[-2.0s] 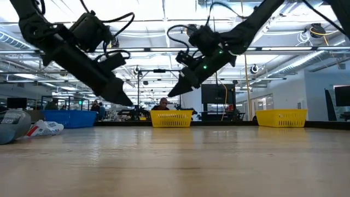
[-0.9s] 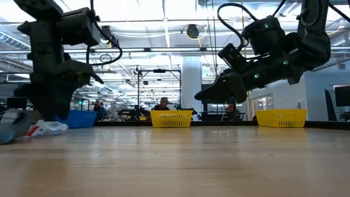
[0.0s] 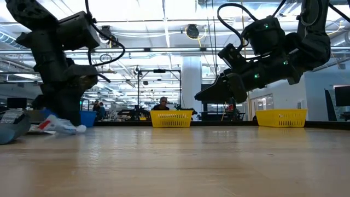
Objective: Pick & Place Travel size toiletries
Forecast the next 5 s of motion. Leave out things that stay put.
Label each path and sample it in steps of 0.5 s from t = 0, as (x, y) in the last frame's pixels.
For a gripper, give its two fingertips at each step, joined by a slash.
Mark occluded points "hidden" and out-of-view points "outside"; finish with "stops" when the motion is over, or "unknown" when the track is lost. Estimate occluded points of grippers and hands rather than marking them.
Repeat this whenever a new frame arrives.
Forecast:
white toothpaste tube: (61, 126) (108, 127) (117, 127) (116, 127) (122, 120) (152, 87) (190, 71) (205, 64) (209, 66) (217, 72) (251, 67)
robot's left gripper: (77, 127)/(78, 126) (144, 83)/(144, 83) (128, 111)/(132, 106) (113, 136)/(125, 127) (126, 133)/(129, 131) (164, 82)/(164, 81) (207, 59)/(207, 58) (214, 55)/(214, 55) (213, 56)/(214, 55) (198, 47)/(202, 43) (175, 82)/(181, 79)
robot's right gripper: (197, 97)/(197, 96) (197, 97)/(197, 96) (197, 98)/(197, 97) (197, 98)/(197, 97) (197, 98)/(197, 97) (196, 98)/(196, 98) (190, 86)/(191, 89) (189, 76)/(189, 77) (189, 83)/(189, 83) (200, 96)/(200, 96) (242, 89)/(242, 89)

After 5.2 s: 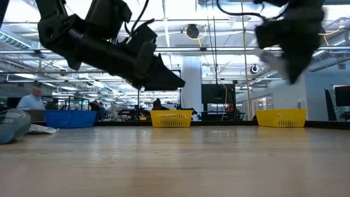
round disc in clear wrapper: (37, 130) (37, 130) (37, 130) (37, 130) (37, 130) (37, 130) (37, 130) (37, 130) (36, 129) (48, 128) (94, 120)
robot's left gripper: (179, 87)/(185, 83) (182, 92)/(188, 89) (184, 88)/(189, 84) (184, 89)/(189, 86) (184, 88)/(189, 84) (171, 79)/(179, 83) (116, 95)/(121, 100) (40, 112)/(47, 115) (29, 126)/(33, 133) (44, 128)/(44, 128) (124, 108)/(124, 108)
robot's right gripper: (289, 81)/(289, 81) outside outside outside outside (204, 53)/(203, 55) (174, 108)/(177, 108) (171, 115)/(176, 115) (171, 113)/(177, 114) (171, 114)/(177, 114) (172, 117)/(176, 116)

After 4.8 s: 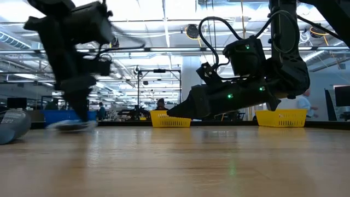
round disc in clear wrapper: (71, 126) (129, 110) (161, 102) (167, 99) (178, 86) (173, 96) (173, 101) (174, 102) (173, 104) (172, 107) (171, 109)
robot's left gripper: (84, 122)/(84, 122) (147, 89)/(147, 89) (158, 73)/(158, 73) (153, 84)/(152, 84) (144, 99)/(145, 98) (134, 99)/(137, 99) stops
robot's right gripper: (171, 114)/(177, 114) (184, 103)/(186, 99) (175, 94)/(171, 87) (173, 96)/(172, 95) (178, 75)/(178, 74) (173, 91)/(173, 90) (175, 94)/(175, 94) (176, 94)/(175, 93) (178, 98)/(177, 96) (175, 94)/(177, 92) (180, 97)/(180, 97)

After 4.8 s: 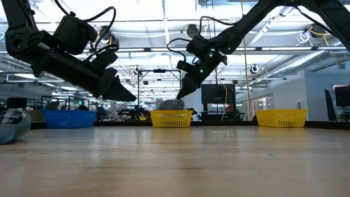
round disc in clear wrapper: (171, 108) (172, 110) (171, 118) stops
gray bottle with blue cap: (9, 126) (9, 126) (9, 126) (9, 126) (9, 126) (9, 126) (9, 126) (9, 126) (31, 126) (52, 125) (57, 125)
robot's left gripper: (134, 99)/(137, 99) (134, 99)/(137, 99) (134, 99)/(137, 99) (134, 99)/(137, 99) (131, 102)/(133, 103) (99, 70)/(96, 67) outside outside (43, 137)/(49, 130) (23, 111)/(7, 94) (85, 103)/(69, 104)
robot's right gripper: (179, 96)/(179, 96) (180, 99)/(181, 98) (172, 97)/(174, 96) (172, 107)/(173, 107) (171, 71)/(171, 71) (212, 83)/(212, 83) (224, 90)/(224, 90) (223, 85)/(223, 85) stops

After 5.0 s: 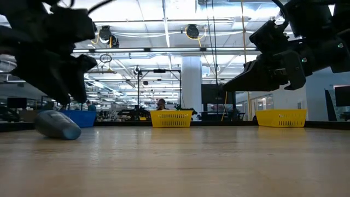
gray bottle with blue cap: (57, 125) (56, 125) (56, 125) (135, 109) (183, 109) (215, 111) (215, 115) (219, 119) (238, 113) (269, 95) (271, 103)
robot's left gripper: (85, 103)/(69, 104) (68, 123)/(34, 127) (54, 134)/(30, 139) (131, 110)/(126, 110) (187, 122)/(191, 126) (204, 116)/(208, 118) (204, 114)/(208, 116) (197, 106)/(198, 105) (149, 101)/(153, 107) (152, 113)/(158, 116) (154, 112)/(159, 115)
robot's right gripper: (224, 86)/(224, 86) (225, 89)/(225, 89) (225, 90)/(225, 90) (228, 78)/(223, 79) (231, 87)/(220, 87) (226, 116)/(214, 107) (218, 116)/(212, 111) (222, 124)/(216, 120) (234, 107)/(233, 104) (261, 88)/(270, 87) (266, 92)/(277, 91)

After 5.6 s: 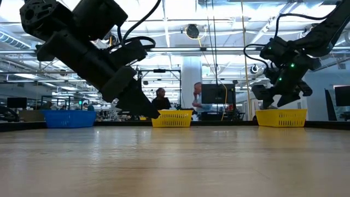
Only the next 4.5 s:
gray bottle with blue cap: (273, 112) (276, 119) stops
robot's left gripper: (154, 112)/(159, 115) (154, 112)/(159, 115) (154, 112)/(159, 115) (154, 112)/(159, 115) (154, 112)/(161, 113) (163, 101)/(172, 98) (165, 103)/(174, 99) (166, 78)/(171, 74) (134, 62)/(134, 62) (102, 57)/(101, 57)
robot's right gripper: (265, 102)/(277, 100) (247, 86)/(256, 86) (246, 65)/(243, 69) (274, 47)/(274, 48) (270, 46)/(270, 46) (269, 62)/(269, 62) (271, 61)/(271, 61) (287, 48)/(287, 49) stops

